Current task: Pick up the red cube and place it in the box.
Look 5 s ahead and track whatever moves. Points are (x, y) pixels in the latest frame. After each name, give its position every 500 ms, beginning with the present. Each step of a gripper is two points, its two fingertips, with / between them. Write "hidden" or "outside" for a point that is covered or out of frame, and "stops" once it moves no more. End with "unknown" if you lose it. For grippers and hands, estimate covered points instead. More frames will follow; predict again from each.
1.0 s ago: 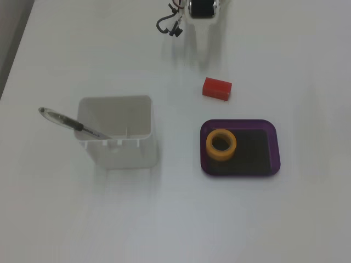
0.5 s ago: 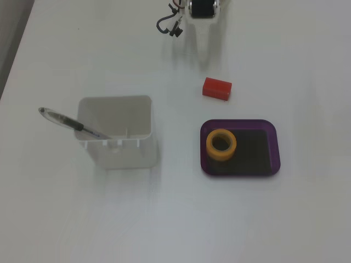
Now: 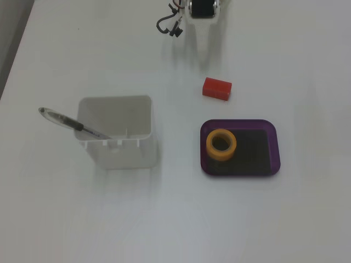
red block: (217, 89) (217, 89) (217, 89) (217, 89) (220, 85) (222, 82) (236, 80) (284, 95) (272, 146) (257, 148) (252, 145)
purple tray: (240, 148) (240, 148) (240, 148) (240, 148) (240, 148) (240, 148) (240, 148) (240, 148) (238, 148) (228, 149) (224, 148)
yellow tape roll: (221, 145) (221, 145) (221, 145) (221, 145) (221, 145) (221, 145) (221, 145) (221, 145) (219, 145) (210, 146) (206, 146)
gripper: (202, 55)/(202, 56) (202, 55)/(202, 56) (202, 53)/(202, 54) (215, 51)/(211, 65) (231, 70)/(226, 92) (218, 79)/(213, 96) (233, 75)/(233, 78) (288, 92)/(291, 94) (271, 144)/(272, 147) (254, 144)/(256, 147) (249, 139)/(250, 143)

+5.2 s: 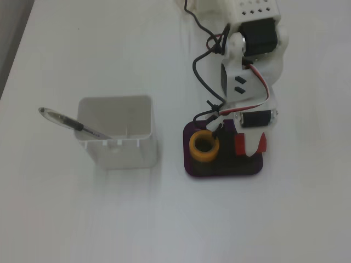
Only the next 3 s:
red block: (251, 144) (243, 140) (235, 139) (235, 143) (235, 147) stops
gripper: (247, 139)/(248, 143) (249, 136)/(250, 139) (233, 138)/(233, 141) (231, 133)/(232, 137) (240, 133)/(242, 144) (244, 98)/(248, 117) (200, 39)/(196, 52)

